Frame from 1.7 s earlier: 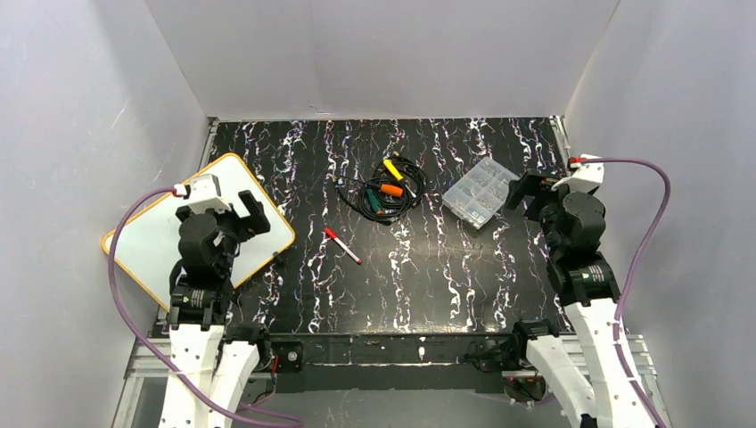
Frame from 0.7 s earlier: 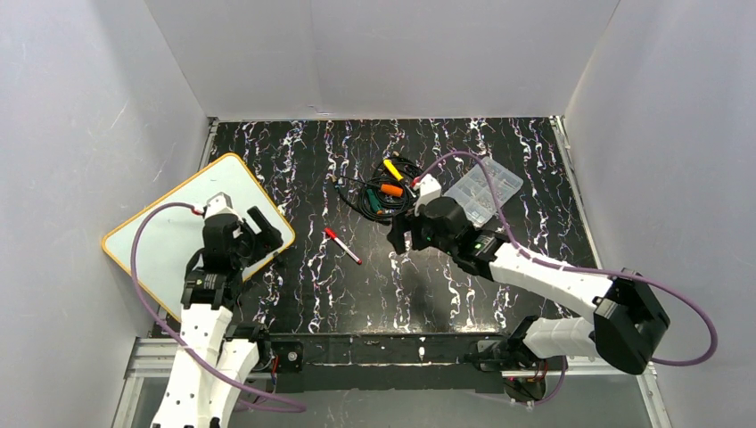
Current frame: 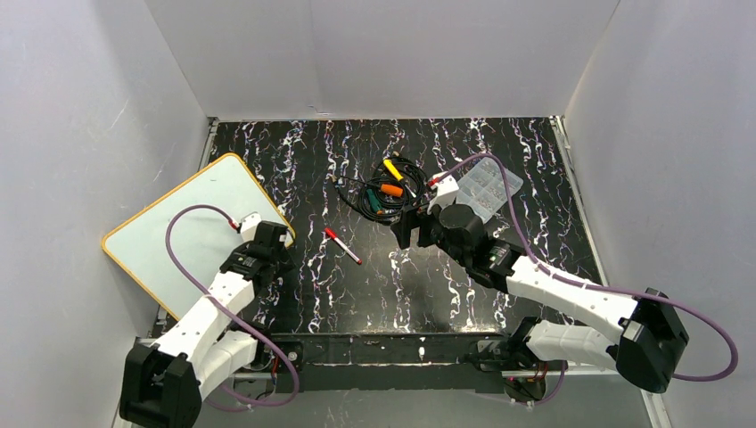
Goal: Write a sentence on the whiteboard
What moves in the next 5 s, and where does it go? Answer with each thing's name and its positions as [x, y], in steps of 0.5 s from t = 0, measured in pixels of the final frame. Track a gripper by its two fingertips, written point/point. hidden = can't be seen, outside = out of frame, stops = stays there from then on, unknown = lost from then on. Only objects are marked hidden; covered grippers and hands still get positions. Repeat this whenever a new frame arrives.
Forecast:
yellow-framed whiteboard: [200, 238] [200, 238] [200, 238] [201, 236] [213, 224] [242, 200] [281, 189] [298, 183] stops
white marker pen: [345, 247] [345, 247] [345, 247] [345, 247] [345, 247] [347, 247] [357, 244] [363, 242] [364, 242] hidden [370, 244]
robot's left gripper: [272, 269]/[285, 262] [273, 262]/[283, 256] [274, 261]/[281, 257] [277, 260]/[281, 258] [283, 251]/[287, 249] [312, 235]/[317, 234] [341, 227]/[345, 226] [356, 227]/[364, 225] [354, 236]/[374, 234] [355, 258]/[365, 259] [361, 263]/[363, 263]
robot's right gripper: [392, 224]/[422, 214] [393, 227]/[423, 217] [392, 228]/[422, 218] [391, 229]/[421, 218] [391, 229]/[421, 218] [392, 228]/[422, 218] [394, 229]/[424, 218] [397, 228]/[428, 218] [405, 225]/[437, 220] [404, 230]/[435, 225] [409, 233]/[438, 231]

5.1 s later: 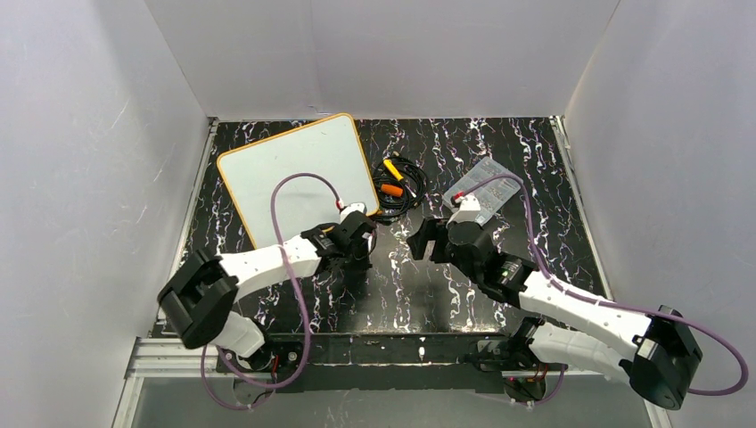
white marker pen: [370, 244] [386, 252] [391, 253] [400, 262] [406, 274] [409, 293] [404, 293] [393, 270] [397, 265] [400, 260] [399, 256]
red marker cap: hidden [389, 229] [391, 229] [388, 239] [386, 256] [387, 283] [381, 292] [371, 277] [374, 273] [376, 269] [376, 265]
robot's left gripper: [366, 264]/[368, 263] [384, 267]/[386, 266] [391, 270]/[393, 270] [364, 252]/[391, 260] [363, 249]/[374, 282] [386, 279]/[386, 304] [384, 297]/[384, 302] [373, 279]/[374, 283] [378, 278]/[379, 281] [382, 272]/[383, 275] [381, 269]/[382, 272]
robot's right gripper: [408, 238]/[436, 237] [386, 250]/[403, 250] [386, 253]/[390, 254] [401, 240]/[401, 240] [401, 287]/[401, 287] [402, 303]/[402, 303] [399, 299]/[404, 295] [402, 268]/[414, 262] [402, 250]/[406, 247] [395, 251]/[397, 249] [394, 248]/[394, 247]

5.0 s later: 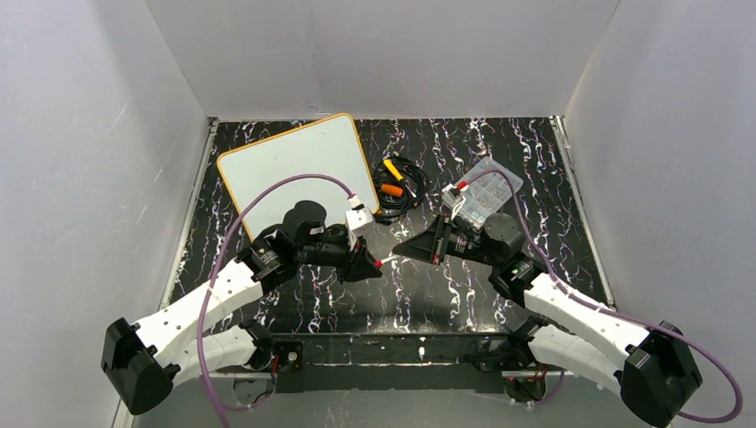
white marker pen: [399, 255] [419, 218] [441, 215] [444, 210] [446, 205] [388, 214] [382, 220] [379, 224] [376, 226] stops
red marker cap: [376, 265] [363, 254] [372, 254] [400, 272] [428, 288] [434, 288] stops
robot's left gripper: [381, 268]/[382, 272] [369, 258]/[370, 262] [376, 261]/[378, 263] [377, 266]/[393, 273] [377, 239]/[401, 242] [377, 221]/[392, 204] [369, 225]/[377, 203] [371, 209]/[372, 205] [368, 206]/[368, 204] [366, 208]/[367, 206] [365, 218]/[370, 211]
robot's right gripper: [394, 247]/[394, 247] [424, 208]/[424, 208] [445, 205]/[446, 205] [449, 207]/[451, 206] [445, 196]/[447, 196] [392, 208]/[394, 206] [377, 212]/[380, 210] [374, 217]/[376, 215] [369, 239]/[387, 226] [368, 236]/[381, 227] [372, 242]/[375, 241]

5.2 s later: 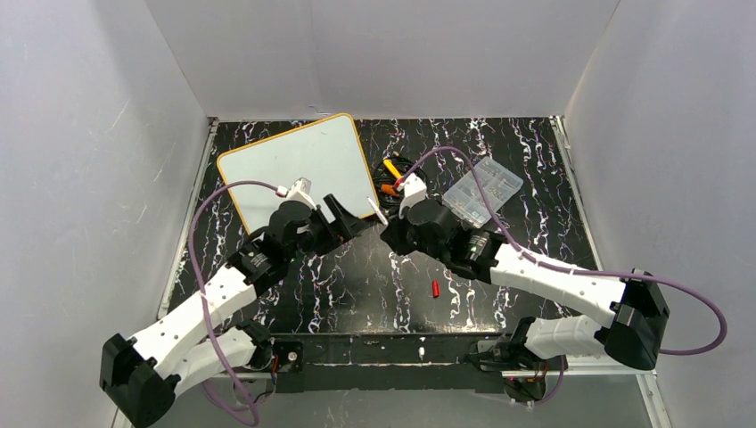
yellow-framed whiteboard: [299, 182] [299, 182] [299, 182] [299, 182] [300, 182] [301, 186] [307, 193] [318, 199] [342, 202] [351, 205] [352, 206]
white marker pen: [383, 218] [406, 209] [406, 212] [404, 212] [403, 212] [402, 212] [402, 212] [404, 213] [404, 213] [408, 207] [408, 207]
robot's left gripper: [345, 235]/[366, 222] [312, 262]/[330, 257] [300, 252]/[316, 247] [302, 245]/[313, 242] [302, 242]/[307, 241] [300, 245]/[304, 244] [305, 258]/[309, 257] [315, 263]/[319, 263] [335, 263]/[339, 262] [344, 266]/[355, 265] [337, 271]/[365, 267]
robot's right gripper: [383, 233]/[385, 232] [404, 225]/[406, 224] [405, 230]/[407, 229] [403, 229]/[405, 229] [401, 228]/[404, 227] [400, 227]/[402, 227] [401, 230]/[403, 229] [402, 230]/[404, 230] [402, 231]/[405, 230] [406, 227]/[408, 226] [408, 225]/[411, 224]

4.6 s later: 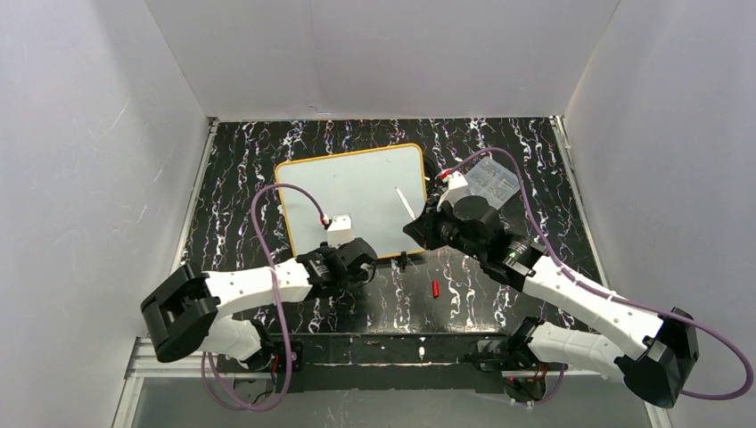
yellow-framed whiteboard: [352, 206] [352, 206] [352, 206] [352, 206] [352, 206] [353, 207] [357, 209] [361, 210] [365, 211] stops
white marker pen: [409, 207] [408, 207] [408, 207] [376, 207] [347, 207] [337, 206] [336, 208] [345, 208] [362, 205] [369, 203] [359, 205]
robot's left gripper: [344, 267]/[360, 265] [335, 271]/[364, 270] [308, 214]/[338, 217] [265, 175]/[286, 169] [273, 177]/[289, 170] [288, 175]/[299, 171] [299, 181]/[309, 180] [312, 186]/[323, 186] [326, 188]/[336, 189] [330, 187]/[343, 190] [298, 187]/[318, 188]
robot's right gripper: [406, 227]/[408, 226] [410, 223]/[412, 223] [406, 227]/[408, 226] [382, 228]/[385, 227] [348, 225]/[351, 224] [339, 224]/[341, 222] [338, 225]/[340, 224] [341, 226]/[343, 225] [364, 224]/[366, 223] [371, 222]/[374, 221] [362, 226]/[365, 225]

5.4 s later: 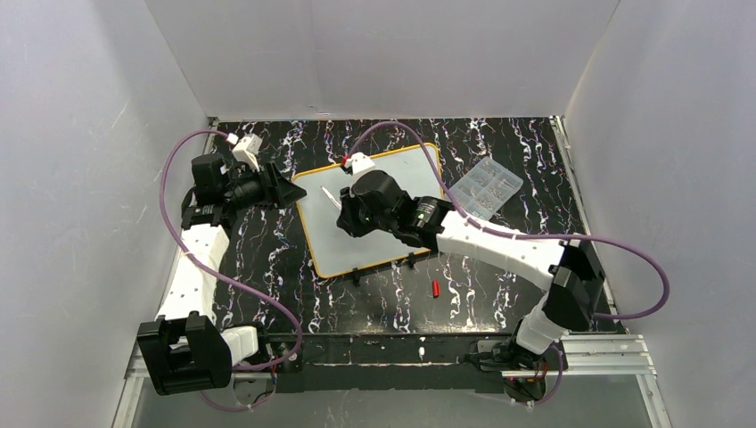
white marker pen: [337, 203] [325, 205] [321, 202] [321, 208] [324, 218] [325, 218] [325, 214] [326, 208] [325, 197] [329, 210] [332, 222]
robot's right gripper: [339, 222]/[342, 221] [328, 221]/[330, 220] [323, 219]/[326, 218] [325, 221]/[327, 220] [328, 237]/[330, 236] [328, 232]/[330, 230] [329, 230]/[331, 229] [330, 225]/[333, 223] [327, 213]/[330, 212] [329, 220]/[331, 219] [335, 240]/[338, 239]

